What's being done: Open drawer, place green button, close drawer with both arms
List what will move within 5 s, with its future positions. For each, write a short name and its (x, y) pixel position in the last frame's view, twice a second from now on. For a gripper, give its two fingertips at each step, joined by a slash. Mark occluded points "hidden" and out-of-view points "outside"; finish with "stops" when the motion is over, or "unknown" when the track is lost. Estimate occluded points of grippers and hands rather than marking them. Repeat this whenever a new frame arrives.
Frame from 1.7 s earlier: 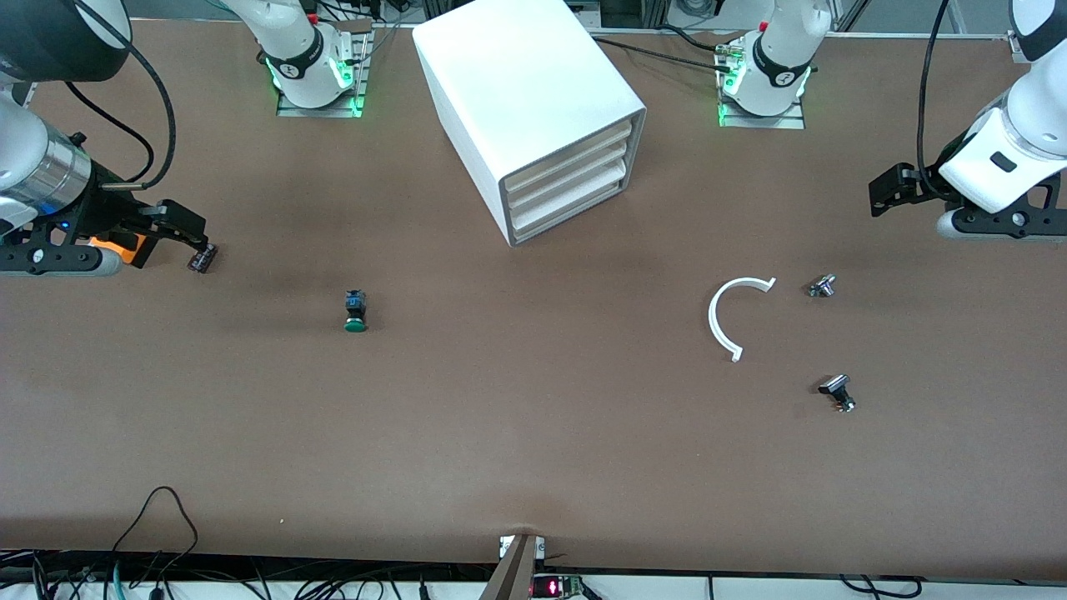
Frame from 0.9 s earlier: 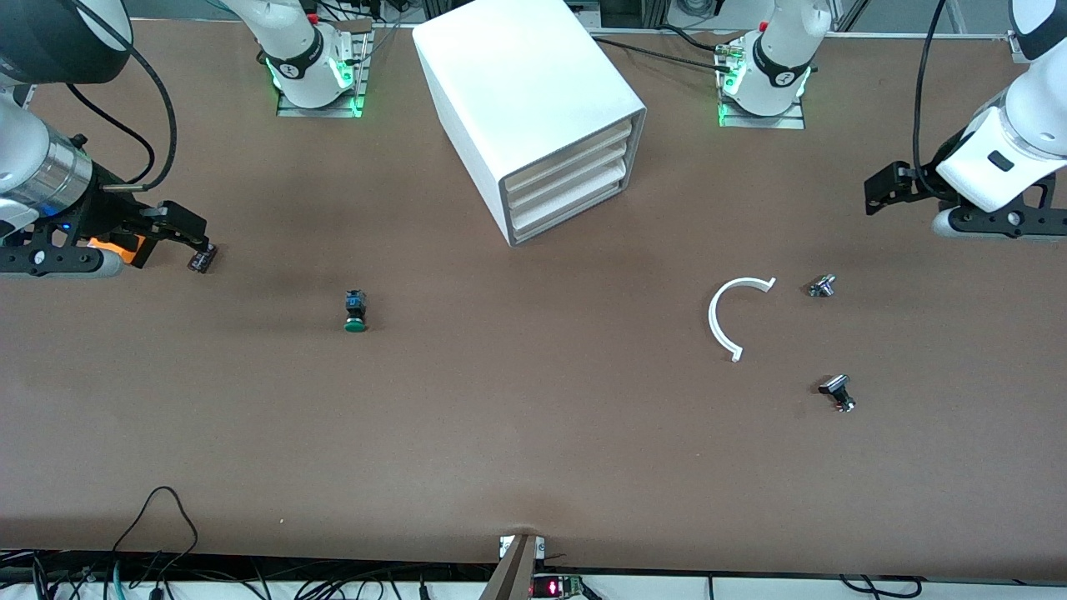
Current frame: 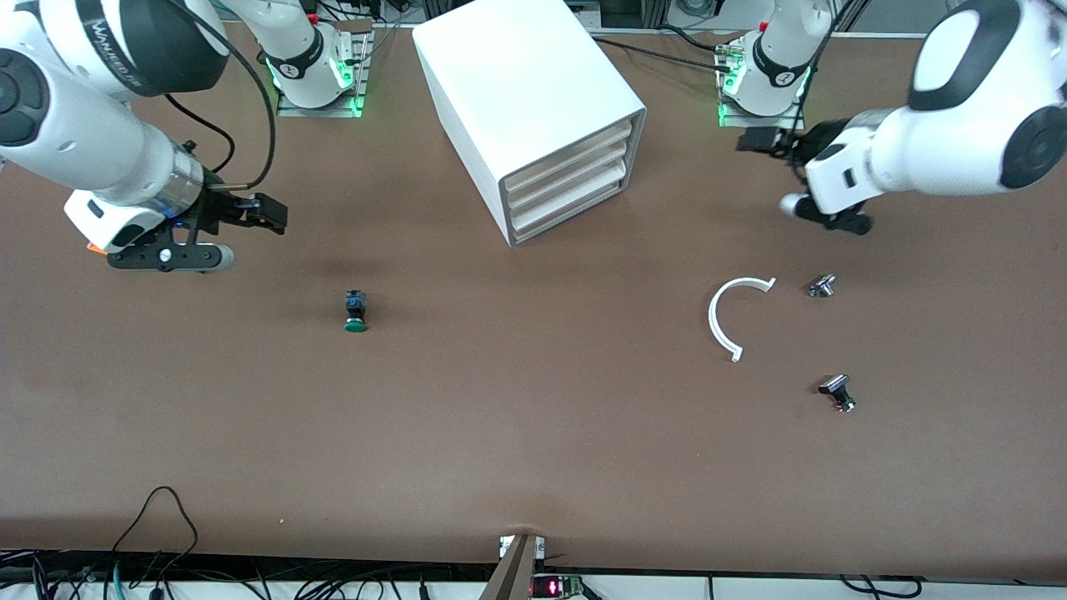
green push button: (355, 312) (355, 312) (355, 312) (355, 312) (355, 312) (355, 314) (354, 323) (373, 321) (391, 321) (437, 306) (487, 289)
white drawer: (549, 165) (549, 165) (549, 165) (549, 165) (549, 165) (549, 165) (549, 165) (556, 177) (578, 212) (585, 222) (585, 222)
robot's left gripper: (736, 145)/(781, 160) (636, 185)/(662, 209) (599, 190)/(609, 215) (598, 173)/(603, 200) (596, 181)/(599, 205) (590, 179)/(592, 194) (588, 181)/(589, 189) (593, 193)/(593, 197) (626, 237)/(626, 241) (645, 248)/(646, 263) (691, 252)/(703, 276)
robot's right gripper: (220, 229)/(280, 229) (272, 275)/(324, 273) (309, 295)/(355, 292) (326, 304)/(369, 301) (339, 301)/(370, 299) (348, 302)/(363, 301) (350, 307)/(366, 307) (375, 301)/(391, 304) (394, 299)/(410, 304) (439, 286)/(456, 294) (529, 251)/(544, 261)

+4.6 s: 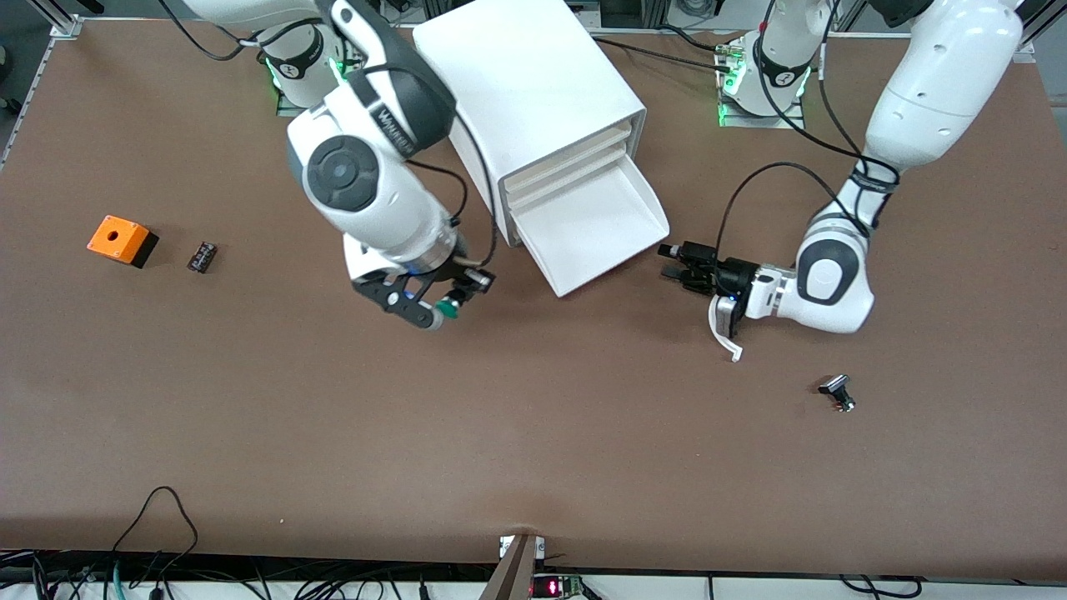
green push button: (453, 300) (501, 284) (548, 268) (595, 252) (601, 253) (602, 253) (602, 253) (602, 253) (602, 253) (588, 236) (570, 213)
white drawer: (585, 222) (585, 222) (585, 222) (585, 222) (585, 222) (585, 222) (585, 222) (585, 222) (585, 222) (573, 203) (558, 180)
robot's left gripper: (658, 250)/(661, 268) (706, 252)/(723, 276) (761, 257)/(799, 270) (762, 255)/(818, 257) (783, 269)/(840, 269) (771, 284)/(828, 274) (715, 313)/(765, 297) (647, 306)/(690, 286) (603, 294)/(639, 276) (586, 270)/(623, 254) (568, 240)/(607, 226)
robot's right gripper: (463, 277)/(480, 285) (553, 241)/(568, 251) (606, 232)/(617, 243) (609, 238)/(618, 250) (604, 231)/(624, 257) (582, 243)/(610, 280) (477, 277)/(511, 315) (341, 293)/(390, 311) (215, 289)/(272, 288) (134, 254)/(198, 251) (136, 222)/(198, 220)

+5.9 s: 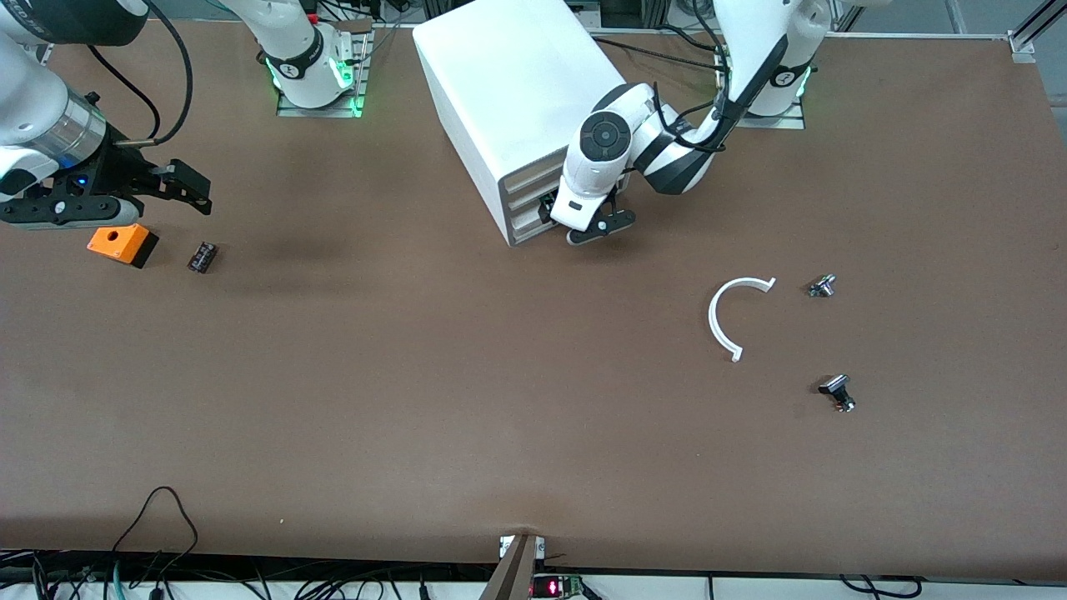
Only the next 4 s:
robot's left gripper: (552, 218)/(590, 204) (549, 213)/(587, 199) (575, 227)/(618, 214) (646, 242)/(700, 236) (753, 266)/(818, 275) (832, 222)/(904, 235) (905, 223)/(977, 234) (884, 218)/(952, 222) (895, 219)/(962, 221)

